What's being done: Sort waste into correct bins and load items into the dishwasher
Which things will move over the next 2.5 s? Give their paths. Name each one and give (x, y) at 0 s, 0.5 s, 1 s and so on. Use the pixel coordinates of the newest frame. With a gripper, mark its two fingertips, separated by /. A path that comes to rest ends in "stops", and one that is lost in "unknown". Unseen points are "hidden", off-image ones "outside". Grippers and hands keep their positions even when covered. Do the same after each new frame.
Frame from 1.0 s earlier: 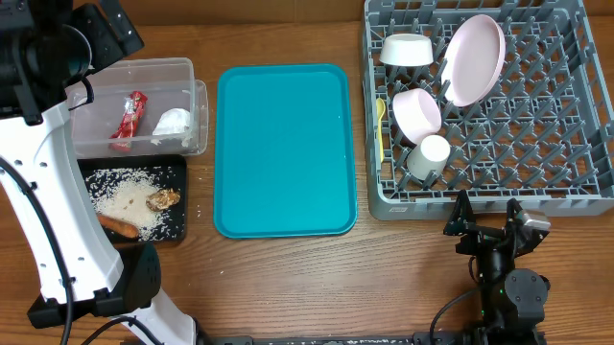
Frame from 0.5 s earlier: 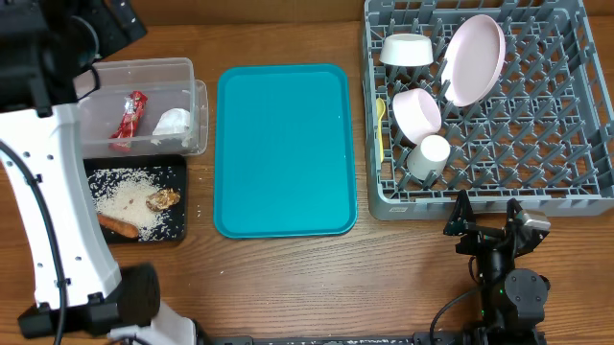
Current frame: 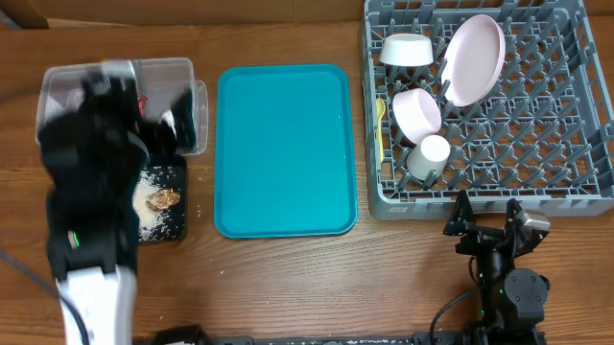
robot's left gripper: (128, 90)/(188, 95) (147, 181)/(205, 185) (157, 200)/(211, 202) stops

